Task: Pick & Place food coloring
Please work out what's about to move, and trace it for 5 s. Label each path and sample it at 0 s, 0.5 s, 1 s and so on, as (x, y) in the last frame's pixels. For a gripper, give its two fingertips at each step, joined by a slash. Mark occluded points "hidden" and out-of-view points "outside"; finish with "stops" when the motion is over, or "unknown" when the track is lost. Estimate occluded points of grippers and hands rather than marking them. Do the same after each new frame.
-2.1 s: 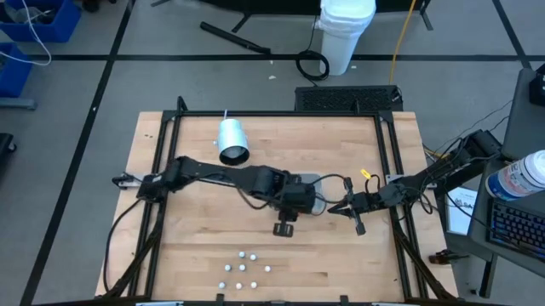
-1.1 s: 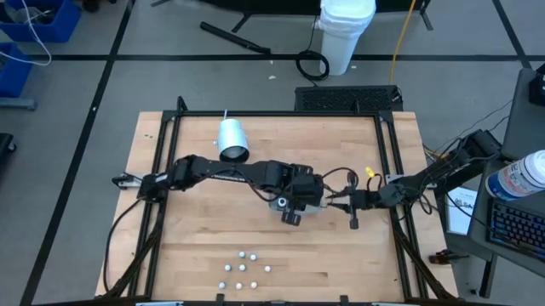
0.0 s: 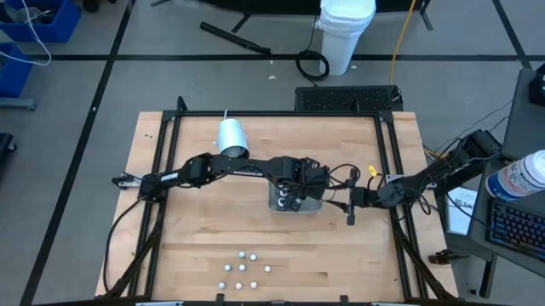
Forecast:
robot's left gripper: (308, 184)/(306, 188) (308, 187)/(305, 191) (307, 187)/(305, 191) (307, 190)/(304, 194) (307, 192)/(304, 196) (310, 192)/(306, 199) (310, 191)/(303, 203) (257, 214)/(257, 215) (253, 238)/(253, 238) (239, 214)/(239, 214) (215, 205)/(215, 206)
robot's right gripper: (325, 199)/(326, 188) (325, 199)/(326, 189) (325, 199)/(326, 189) (325, 199)/(326, 189) (325, 199)/(326, 189) (325, 200)/(326, 189) (325, 200)/(326, 189) (325, 200)/(326, 191) (326, 208)/(325, 201) (326, 208)/(325, 203) (321, 216)/(321, 216)

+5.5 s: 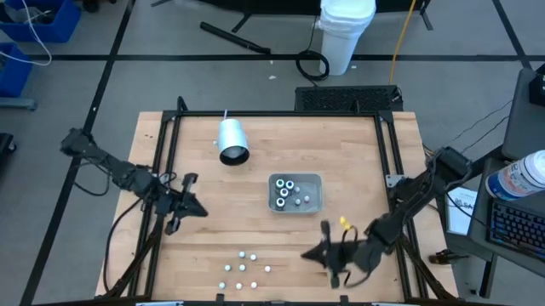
robot's left gripper: (209, 215)/(209, 215) (219, 203)/(219, 204) (222, 203)/(222, 203) (223, 199)/(222, 201) stops
robot's right gripper: (301, 258)/(301, 258) (279, 280)/(279, 280) (263, 282)/(262, 280) (265, 286)/(260, 271) (270, 279)/(265, 264) (266, 281)/(261, 267) (269, 273)/(265, 264) (266, 275)/(262, 266) (266, 275)/(263, 266) (265, 272)/(264, 269) (268, 257)/(267, 253)

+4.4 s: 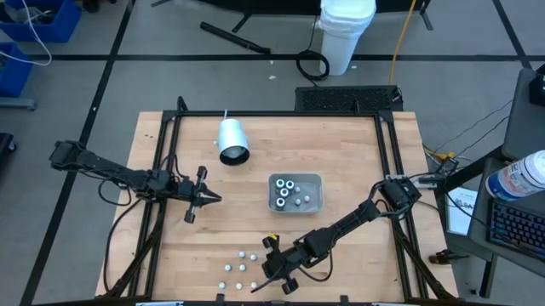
robot's right gripper: (265, 272)/(264, 269) (266, 267)/(265, 263) (285, 196)/(286, 192) (296, 187)/(297, 184) (301, 185)/(302, 182) (300, 187)/(301, 184) (299, 186)/(301, 184) (300, 188)/(301, 185) (304, 184)/(305, 182) (304, 185)/(305, 183) (302, 190)/(304, 187)

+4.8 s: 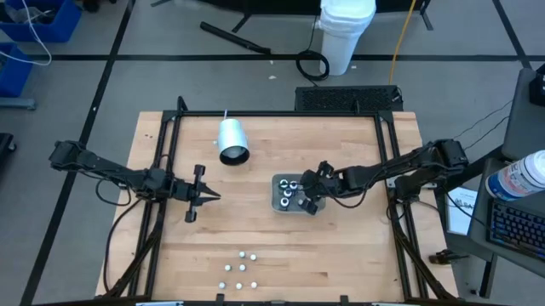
robot's left gripper: (221, 197)/(221, 199) (221, 197)/(221, 199) (222, 197)/(221, 199) (222, 197)/(221, 199) (222, 197)/(221, 199) (224, 188)/(224, 190) (221, 189)/(221, 189) (220, 229)/(220, 230) (226, 254)/(223, 266) (230, 261)/(228, 276) (228, 264)/(226, 279)
robot's right gripper: (303, 189)/(304, 186) (301, 190)/(303, 188) (302, 195)/(304, 191) (301, 190)/(305, 184) (315, 203)/(315, 202) (333, 200)/(333, 199) (337, 194)/(337, 194) stops

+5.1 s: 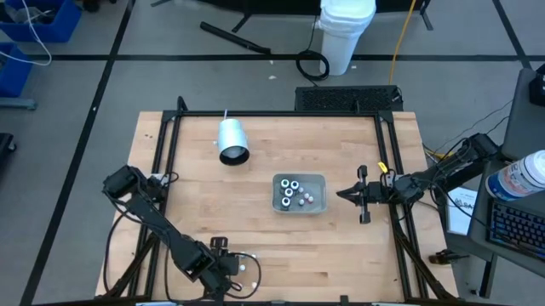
robot's left gripper: (229, 263)/(227, 278) (230, 260)/(228, 275) (230, 259)/(228, 273) (231, 263)/(230, 270) (227, 268)/(226, 273) (224, 255)/(222, 260) (250, 237)/(248, 242) (298, 218)/(297, 224) (305, 197)/(304, 202) (316, 179)/(315, 184) (317, 180)/(315, 184)

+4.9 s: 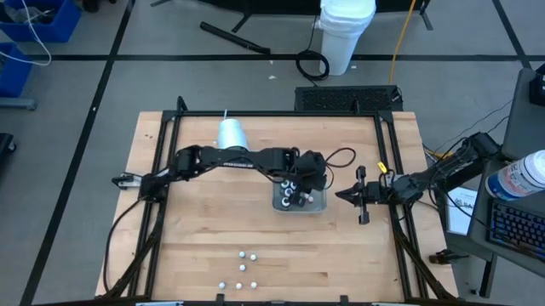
robot's left gripper: (317, 180)/(315, 184) (315, 180)/(313, 184) (315, 183)/(313, 186) (315, 185)/(313, 189) (316, 185)/(312, 192) (299, 180)/(293, 188) (237, 207)/(237, 208) (231, 216)/(231, 216) (226, 194)/(226, 195) (227, 202)/(227, 202) (226, 208)/(226, 212)
robot's right gripper: (335, 194)/(335, 194) (335, 195)/(335, 195) (335, 195)/(335, 195) (335, 195)/(335, 195) (335, 195)/(335, 195) (335, 195)/(335, 195) (335, 195)/(335, 195) (335, 195)/(335, 195) (334, 189)/(334, 189) (330, 190)/(330, 190) (285, 232)/(285, 232)

